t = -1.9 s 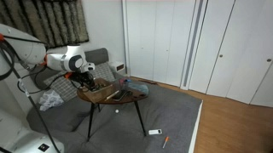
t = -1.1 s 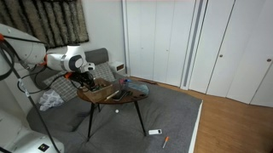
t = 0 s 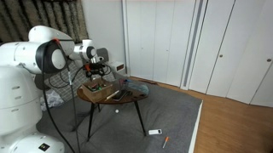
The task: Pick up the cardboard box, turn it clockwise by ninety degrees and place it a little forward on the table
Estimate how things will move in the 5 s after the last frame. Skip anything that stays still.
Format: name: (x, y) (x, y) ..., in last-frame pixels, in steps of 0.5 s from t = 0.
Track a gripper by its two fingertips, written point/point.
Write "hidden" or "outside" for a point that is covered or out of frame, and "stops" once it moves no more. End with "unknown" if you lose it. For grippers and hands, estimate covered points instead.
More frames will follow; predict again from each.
gripper: (102, 80)/(92, 81) (104, 79)/(94, 81) (105, 79)/(95, 81) (107, 78)/(98, 81) (110, 79)/(102, 83) (111, 81)/(104, 84) (112, 82)/(106, 85) (111, 83)/(108, 85) (110, 84)/(108, 85) stops

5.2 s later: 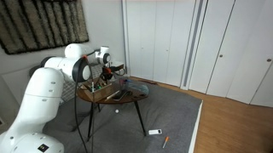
cardboard box: (97, 90) (96, 89) (94, 85) (97, 81) (100, 78) (101, 77) (102, 78) (100, 81) (100, 84) (101, 86) (102, 87)
gripper: (108, 84)/(107, 84) (106, 84)/(105, 84) (105, 80)/(104, 80) (109, 76)/(108, 76) (111, 76)/(111, 76) (113, 76)/(113, 75) (114, 77)/(113, 77) (113, 79)/(112, 79) (113, 82)/(112, 82) (113, 86)/(112, 85) (112, 87)/(111, 87)

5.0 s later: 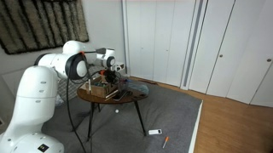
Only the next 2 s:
gripper: (112, 87)/(111, 87) (112, 87)/(111, 87) (112, 85)/(109, 84) (112, 79)/(105, 77) (105, 71)/(95, 71)

